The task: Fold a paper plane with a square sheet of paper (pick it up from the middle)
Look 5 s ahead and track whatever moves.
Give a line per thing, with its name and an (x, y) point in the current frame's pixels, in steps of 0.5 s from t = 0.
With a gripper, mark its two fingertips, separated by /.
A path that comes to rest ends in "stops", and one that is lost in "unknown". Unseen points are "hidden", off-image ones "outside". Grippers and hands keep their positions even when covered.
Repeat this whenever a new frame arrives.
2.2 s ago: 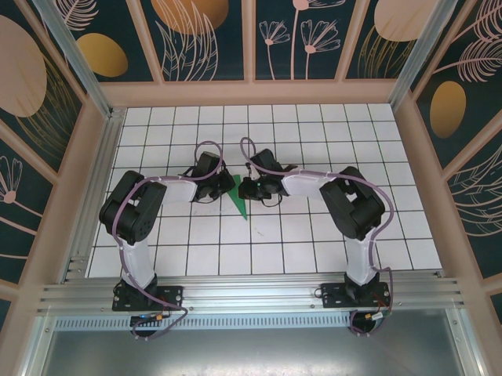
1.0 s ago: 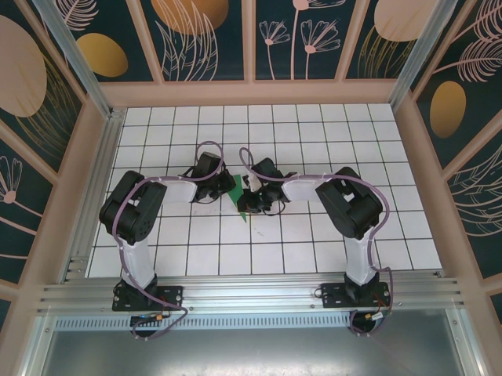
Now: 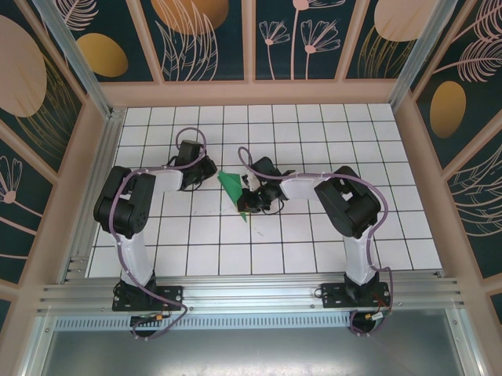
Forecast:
robot's left gripper: (211, 169)/(213, 168) (224, 174)/(226, 173) (236, 198)/(236, 198) (237, 199)/(238, 198) (234, 196)/(235, 195) (229, 187)/(230, 186) (224, 179)/(226, 178) (219, 170)/(221, 168) (200, 160)/(206, 156) (198, 162)/(212, 156) (227, 177)/(243, 175)
robot's right gripper: (240, 212)/(241, 212) (240, 212)/(240, 212) (240, 212)/(240, 212) (240, 212)/(240, 212) (239, 212)/(240, 212) (238, 210)/(239, 210) (238, 210)/(239, 210) (238, 209)/(238, 209) (239, 205)/(244, 205) (256, 162)/(273, 167) (270, 179)/(293, 186)

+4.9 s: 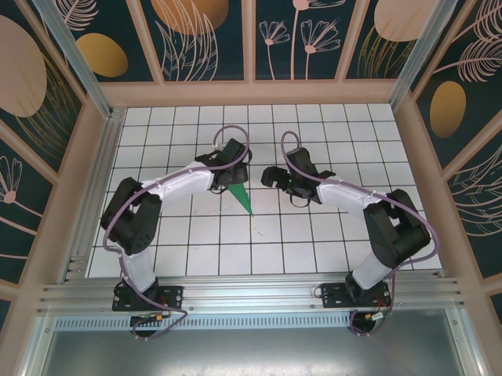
green paper plane: (236, 186) (236, 186) (240, 188) (250, 190) (253, 191) (249, 193) stops
robot's left gripper: (222, 176)/(239, 173) (229, 181)/(238, 180) (231, 183)/(231, 183) (245, 177)/(245, 177) (242, 184)/(242, 183) (237, 187)/(238, 186) (234, 190)/(234, 189) (231, 193)/(232, 192) (231, 192)/(232, 192) (234, 192)/(235, 191) (236, 191)/(236, 191)
robot's right gripper: (267, 178)/(290, 185) (284, 177)/(307, 187) (285, 177)/(307, 187) (284, 174)/(305, 184) (285, 177)/(300, 184) (257, 188)/(270, 191) (257, 191)/(263, 192) (261, 195)/(266, 195) (259, 191)/(266, 192) (253, 179)/(263, 180) (246, 192)/(259, 192)

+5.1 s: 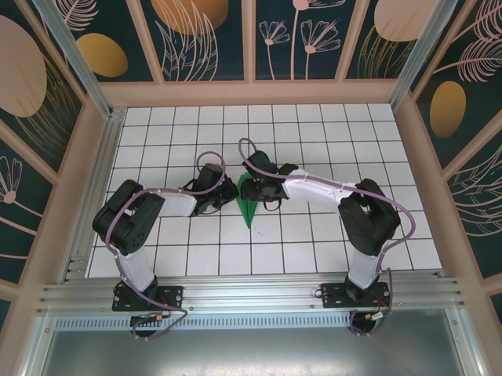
green paper plane: (247, 195) (247, 196) (247, 196) (247, 196) (247, 197) (247, 197) (247, 197) (247, 196) (245, 189) (244, 177) (242, 165)
robot's left gripper: (236, 191)/(236, 191) (236, 191)/(236, 191) (236, 191)/(236, 191) (236, 191)/(236, 191) (236, 192)/(236, 191) (235, 192)/(236, 192) (235, 192)/(236, 192) (231, 188)/(235, 185) (210, 189)/(215, 184) (200, 188)/(206, 183) (190, 190)/(199, 183)
robot's right gripper: (246, 194)/(259, 194) (244, 199)/(258, 199) (242, 203)/(258, 203) (242, 206)/(256, 206) (242, 210)/(257, 211) (243, 211)/(255, 211) (246, 204)/(251, 205) (248, 203)/(255, 204) (247, 203)/(254, 203) (250, 194)/(251, 194) (246, 169)/(247, 169)

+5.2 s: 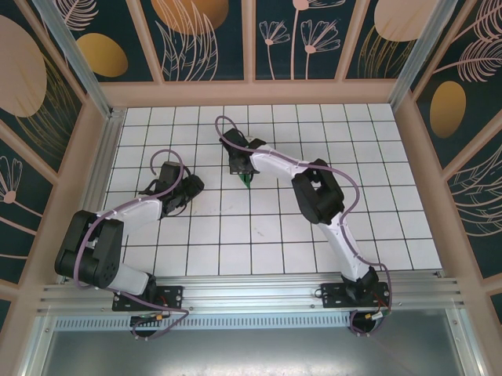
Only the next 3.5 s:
robot's left gripper: (189, 193)/(198, 184) (189, 194)/(199, 185) (172, 177)/(190, 164) (132, 164)/(159, 149) (117, 188)/(145, 175) (127, 178)/(155, 170) (132, 175)/(160, 169) (131, 174)/(159, 168)
robot's right gripper: (243, 167)/(245, 167) (239, 163)/(246, 162) (254, 125)/(276, 128) (333, 138)/(360, 150) (352, 177)/(380, 187) (344, 172)/(371, 179) (340, 171)/(366, 175) (340, 170)/(366, 174)

